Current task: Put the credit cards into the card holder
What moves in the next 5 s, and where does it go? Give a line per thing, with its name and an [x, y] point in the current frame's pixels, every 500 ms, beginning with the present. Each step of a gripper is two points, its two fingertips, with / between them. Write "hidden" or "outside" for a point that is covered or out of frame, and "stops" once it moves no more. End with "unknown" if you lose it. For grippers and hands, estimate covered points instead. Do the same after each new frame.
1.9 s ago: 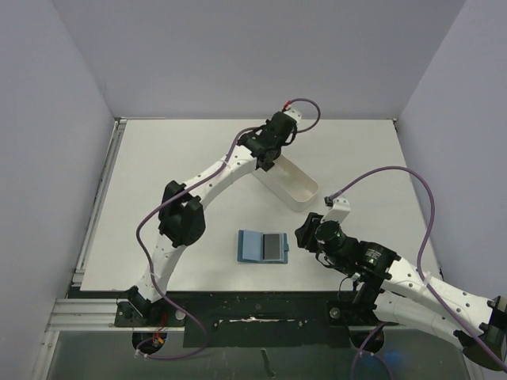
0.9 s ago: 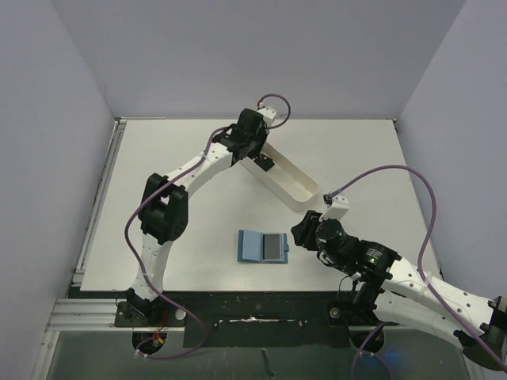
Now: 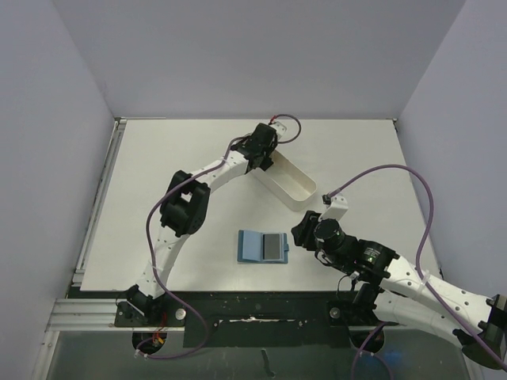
black credit card: hidden hidden hidden hidden hidden hidden hidden [259, 152] [255, 164] [258, 179] [257, 184]
white oblong tray: [277, 172] [276, 171] [276, 170] [276, 170] [276, 170] [275, 167] [274, 165] stops
robot's left gripper: [251, 149]/[257, 154] [250, 147]/[257, 152] [247, 142]/[253, 147] [248, 144]/[251, 147] [249, 143]/[250, 144] [253, 145]/[253, 145] [269, 147]/[269, 147] [263, 144]/[263, 144] [246, 164]/[246, 164] [252, 178]/[252, 178] [247, 180]/[247, 180]
robot's right gripper: [294, 230]/[303, 231] [294, 231]/[303, 232] [294, 231]/[303, 232] [294, 231]/[303, 232] [294, 231]/[303, 232] [294, 231]/[303, 232] [294, 230]/[303, 231] [290, 223]/[299, 224] [278, 194]/[289, 198] [265, 172]/[273, 179] [266, 182]/[266, 183]

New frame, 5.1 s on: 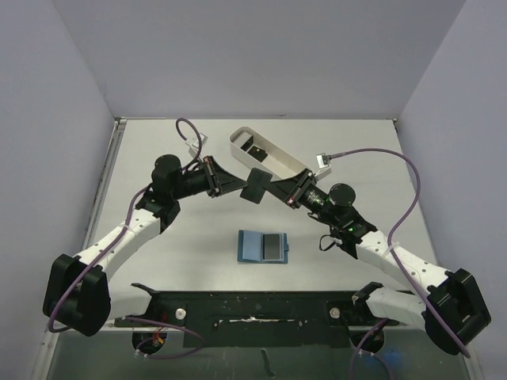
black credit card: [256, 185] [255, 188] [255, 191] [255, 193] [255, 195] [255, 197] [255, 198] [257, 201] [262, 207] [270, 213] [283, 219]
black credit card: hidden hidden hidden hidden hidden hidden hidden [253, 199] [253, 196] [255, 175] [250, 142]
robot's left gripper: [247, 183]/[247, 183] [244, 188]/[246, 186] [247, 193]/[247, 193] [246, 195]/[246, 195] [243, 196]/[244, 196] [243, 202]/[244, 202] [243, 203]/[243, 203] [242, 202]/[242, 202] [240, 199]/[240, 199] [244, 176]/[244, 176] [242, 144]/[242, 144]
robot's right gripper: [265, 184]/[265, 184] [264, 186]/[264, 186] [263, 190]/[263, 190] [262, 194]/[262, 194] [263, 195]/[263, 195] [263, 195]/[263, 195] [264, 199]/[264, 199] [264, 201]/[264, 201] [270, 205]/[270, 205] [277, 212]/[277, 212] [290, 218]/[290, 218]

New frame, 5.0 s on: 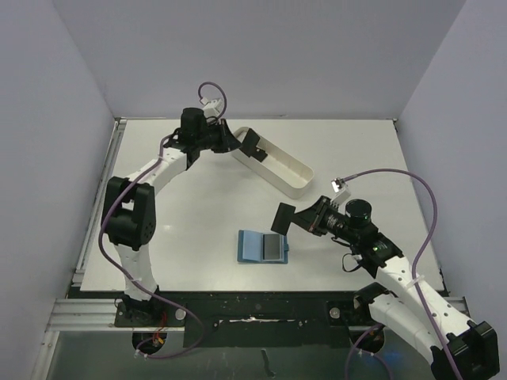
black credit card: [283, 218] [285, 219] [286, 219] [287, 220] [286, 221] [280, 227] [272, 233] [269, 239] [268, 244] [265, 247] [260, 249]
black credit card: [250, 142] [251, 142] [250, 140] [260, 154] [264, 158] stops
robot's left gripper: [242, 143]/[242, 143] [243, 143]/[243, 143] [245, 142]/[245, 142] [246, 144]/[248, 145] [237, 152]/[241, 152] [246, 205]/[246, 205] [248, 231]/[248, 231] [244, 239]/[244, 239] stops
robot's right gripper: [289, 217]/[289, 217] [291, 219]/[291, 219] [292, 218]/[292, 218] [293, 219]/[293, 219] [291, 220]/[291, 220] [285, 225]/[285, 225] [276, 230]/[276, 230] [271, 237]/[271, 237] [271, 243]/[271, 243] [270, 246]/[270, 246] [265, 248]/[265, 248]

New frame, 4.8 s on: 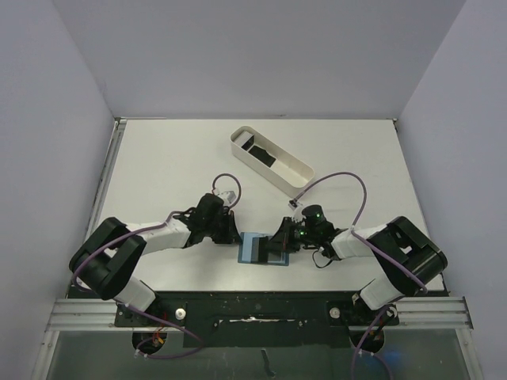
blue card holder: [264, 249] [265, 249] [266, 249] [269, 249] [273, 249] [274, 249] [275, 249] [273, 246] [255, 245] [241, 241] [230, 237]
robot's left gripper: [242, 241]/[242, 241] [240, 244]/[240, 244] [241, 245]/[241, 245] [241, 247]/[241, 247] [241, 246]/[245, 245] [247, 248]/[252, 246] [251, 246]/[254, 245] [255, 238]/[255, 238] [234, 237]/[234, 237] [216, 233]/[216, 233] [209, 228]/[209, 228]
robot's right gripper: [266, 248]/[266, 248] [265, 246]/[265, 246] [263, 245]/[263, 245] [261, 243]/[267, 244] [270, 234]/[283, 236] [280, 240]/[294, 242] [280, 240]/[292, 242] [275, 243]/[286, 244] [261, 249]/[274, 247] [250, 243]/[260, 233] [258, 245]/[262, 235]

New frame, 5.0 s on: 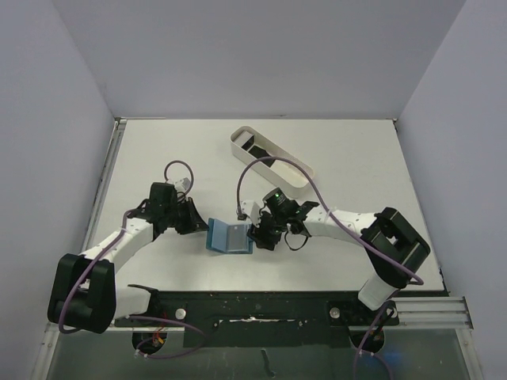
robot's left gripper: [209, 228]/[209, 228] [210, 229]/[210, 229] [207, 228]/[207, 228] [203, 226]/[203, 226] [201, 225]/[201, 225] [226, 231]/[227, 231] [236, 237]/[237, 237] [226, 226]/[228, 225] [227, 238]/[228, 238] stops
robot's right gripper: [258, 246]/[260, 236] [250, 244]/[251, 233] [249, 239]/[249, 237] [249, 234]/[249, 234] [242, 234]/[242, 234] [239, 237]/[239, 237] [239, 239]/[239, 237] [240, 237]/[243, 228] [243, 230]/[251, 229] [241, 241]/[246, 242] [236, 238]/[241, 239]

